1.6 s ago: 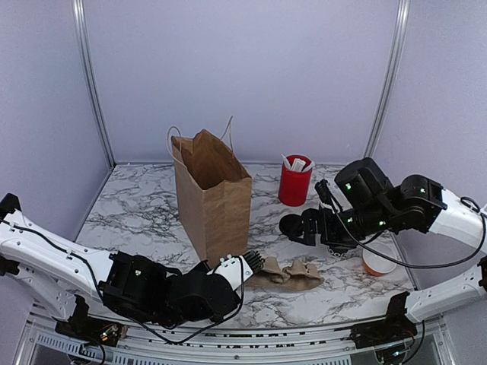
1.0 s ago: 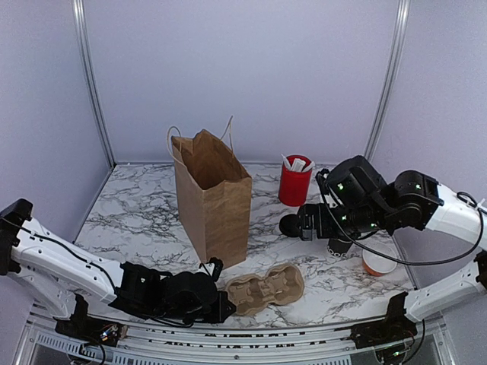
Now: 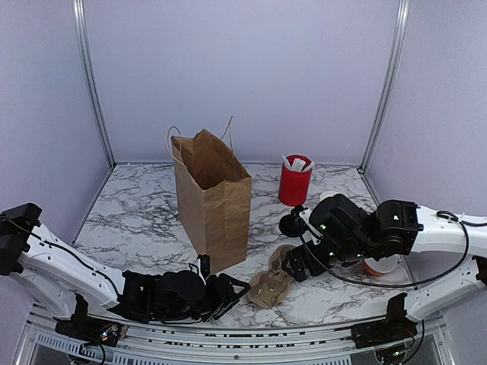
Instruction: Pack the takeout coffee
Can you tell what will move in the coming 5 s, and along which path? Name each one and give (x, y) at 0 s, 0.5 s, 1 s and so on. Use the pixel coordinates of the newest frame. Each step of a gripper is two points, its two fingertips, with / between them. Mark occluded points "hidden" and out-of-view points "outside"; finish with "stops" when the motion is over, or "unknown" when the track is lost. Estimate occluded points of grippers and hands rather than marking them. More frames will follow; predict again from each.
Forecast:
cardboard cup carrier: (277, 277) (275, 277) (274, 278) (273, 278) (275, 277) (282, 273) (288, 270) (287, 270) (287, 269) (288, 268) (289, 248)
robot's left gripper: (238, 298)/(249, 286) (179, 250)/(192, 237) (140, 220)/(155, 205) (138, 218)/(153, 204) (137, 218)/(151, 204) (136, 219)/(150, 205) (135, 219)/(149, 206) (135, 220)/(150, 206) (136, 220)/(150, 207) (135, 219)/(150, 206) (135, 200)/(149, 185)
robot's right gripper: (283, 266)/(312, 251) (273, 282)/(295, 263) (265, 289)/(285, 271) (267, 285)/(284, 270) (272, 279)/(287, 270) (275, 271)/(294, 263) (274, 273)/(293, 262) (276, 277)/(293, 265) (277, 278)/(292, 268) (280, 272)/(291, 265) (282, 256)/(293, 250)

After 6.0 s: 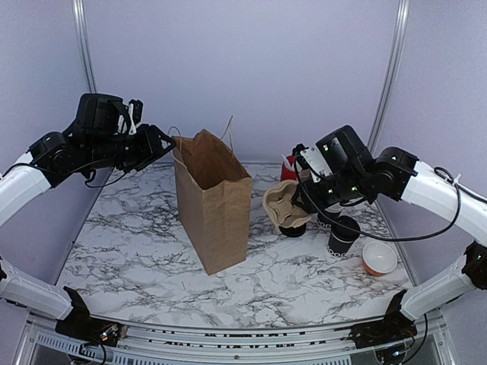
brown paper bag: (212, 202) (214, 204) (215, 207) (217, 211) (219, 215) (224, 220) (226, 214) (235, 216) (245, 210) (246, 216) (247, 229)
cardboard cup carrier: (294, 202) (279, 175) (265, 149) (254, 145) (248, 177) (249, 192) (257, 189) (260, 188) (266, 178) (273, 187) (276, 208)
robot's left gripper: (162, 151)/(174, 144) (171, 120)/(171, 120) (197, 115)/(197, 115) (214, 136)/(214, 136) (224, 133)/(224, 133) (234, 137)/(234, 137) (240, 133)/(240, 133) (256, 134)/(256, 134) (257, 143)/(257, 143) stops
robot's right gripper: (294, 200)/(306, 195) (296, 166)/(308, 162) (290, 120)/(302, 117) (241, 152)/(248, 142) (242, 188)/(248, 179) (241, 193)/(247, 186) (253, 189)/(260, 181) (255, 190)/(263, 181) (262, 176)/(270, 169) (269, 179)/(278, 173) (273, 216)/(281, 211)

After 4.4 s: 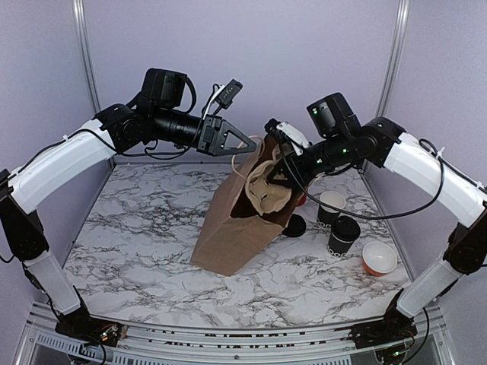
brown paper bag: (246, 212) (247, 230) (247, 224) (253, 224) (247, 224) (241, 217) (239, 216) (236, 215) stops
cardboard cup carrier: (272, 181) (277, 210) (272, 197) (270, 195) (258, 211) (248, 220) hidden hidden hidden hidden hidden
robot's left gripper: (255, 148)/(255, 148) (257, 146)/(257, 146) (260, 156)/(260, 156) (255, 154)/(255, 154) (233, 147)/(233, 147) (214, 151)/(214, 151) (209, 151)/(209, 151) stops
robot's right gripper: (269, 179)/(277, 173) (273, 215)/(281, 210) (270, 193)/(279, 189) (267, 193)/(276, 189) (260, 209)/(269, 203) (256, 215)/(265, 209) (249, 215)/(258, 208) (246, 211)/(255, 204) (244, 209)/(255, 200) (233, 198)/(255, 182) (223, 170)/(252, 153)

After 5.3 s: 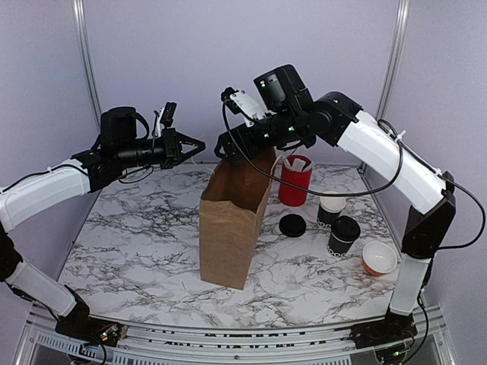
brown paper bag: (233, 216) (226, 212) (219, 210) (215, 209) stops
robot's left gripper: (204, 146)/(204, 146) (194, 140)/(194, 140) (181, 138)/(182, 137) (160, 145)/(171, 137) (134, 141)/(155, 128) (106, 151)/(128, 135) (112, 181)/(133, 167) (113, 183)/(134, 170) (114, 184)/(135, 171) stops
robot's right gripper: (217, 153)/(246, 137) (240, 93)/(275, 86) (279, 115)/(311, 112) (280, 129)/(313, 125) (290, 137)/(323, 134) (319, 175)/(351, 175) (337, 201)/(367, 204) (336, 218)/(363, 220) (336, 223)/(360, 225) (334, 225)/(357, 225) (331, 224)/(353, 224)

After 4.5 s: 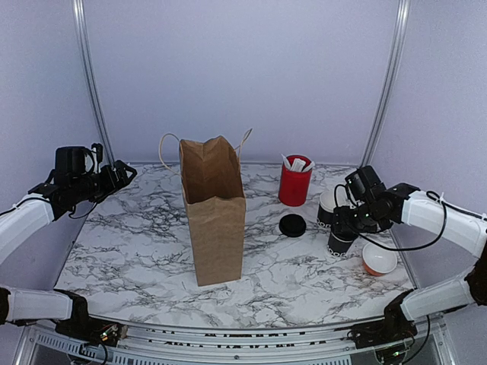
black coffee cup with lid: (343, 236) (340, 235) (341, 232) (343, 223) (339, 181) (319, 136) (279, 114) (244, 118) (212, 140) (203, 157) (205, 173)
robot's left gripper: (115, 185)/(135, 172) (116, 186)/(136, 173) (116, 187)/(136, 173) (116, 186)/(137, 173) (120, 186)/(139, 173) (128, 178)/(144, 163) (133, 157)/(146, 141) (139, 148)/(150, 133) (154, 141)/(161, 133) (168, 143)/(168, 143) (176, 161)/(176, 161)
robot's right gripper: (334, 225)/(357, 225) (331, 224)/(353, 224) (334, 225)/(355, 224) (336, 208)/(358, 209) (339, 162)/(362, 165) (319, 120)/(340, 123) (281, 97)/(303, 97) (245, 89)/(269, 85) (202, 131)/(228, 121) (196, 149)/(221, 138) (196, 164)/(219, 154)

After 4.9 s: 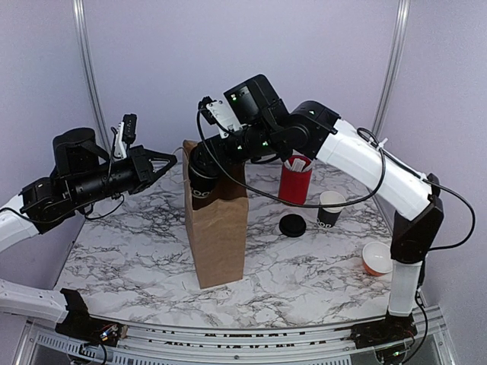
black coffee cup with lid: (205, 171) (204, 188) (205, 203) (209, 211) hidden hidden hidden hidden hidden hidden hidden
robot's left gripper: (175, 160)/(175, 160) (170, 165)/(170, 165) (160, 166)/(160, 166) (158, 167)/(158, 167) stops
robot's right gripper: (196, 161)/(220, 152) (194, 174)/(217, 164) (194, 197)/(216, 186) (201, 205)/(222, 194) (204, 218)/(224, 206) (205, 219)/(226, 206) (209, 222)/(230, 209) (209, 229)/(228, 216) (209, 231)/(228, 217) (208, 234)/(227, 221) (208, 235)/(227, 222)

